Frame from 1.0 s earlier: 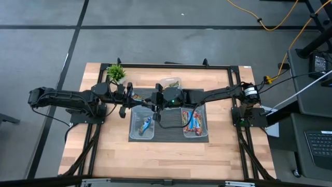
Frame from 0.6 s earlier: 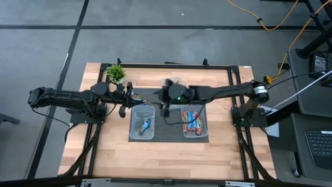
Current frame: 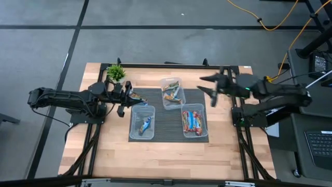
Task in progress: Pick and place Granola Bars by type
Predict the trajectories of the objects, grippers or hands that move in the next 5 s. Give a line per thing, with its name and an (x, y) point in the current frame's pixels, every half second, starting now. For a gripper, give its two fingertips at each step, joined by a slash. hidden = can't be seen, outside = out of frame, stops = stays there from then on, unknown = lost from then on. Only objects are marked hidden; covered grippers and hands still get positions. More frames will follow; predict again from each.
blue-wrapped granola bar: (139, 98) (139, 96) (140, 95) (139, 96) (139, 98) (139, 99) (138, 102) (137, 105) (135, 108) (136, 109) (139, 112)
robot's left gripper: (143, 99)/(142, 100) (143, 95)/(143, 96) (143, 95)/(143, 96) (143, 96)/(143, 97) (143, 98)/(143, 99) (143, 100)/(143, 101) (143, 102)/(142, 103) (140, 108)/(140, 109) (139, 113)/(139, 114) (140, 113)/(140, 114) (142, 116)/(142, 120)
robot's right gripper: (196, 86)/(198, 78) (214, 100)/(214, 93) (210, 111)/(209, 105) (209, 113)/(208, 109) (209, 113)/(208, 109) (209, 113)/(208, 109) (208, 105)/(208, 101) stops

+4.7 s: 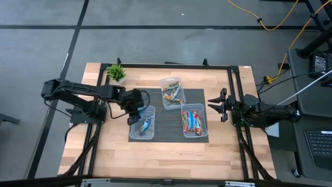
blue-wrapped granola bar: (138, 110) (140, 113) (141, 117) (143, 120) stops
robot's left gripper: (140, 117)/(140, 118) (141, 116)/(141, 120) (112, 92)/(109, 99) (115, 85)/(117, 89) (131, 103)/(130, 109) (131, 105)/(130, 111) (133, 104)/(132, 109) stops

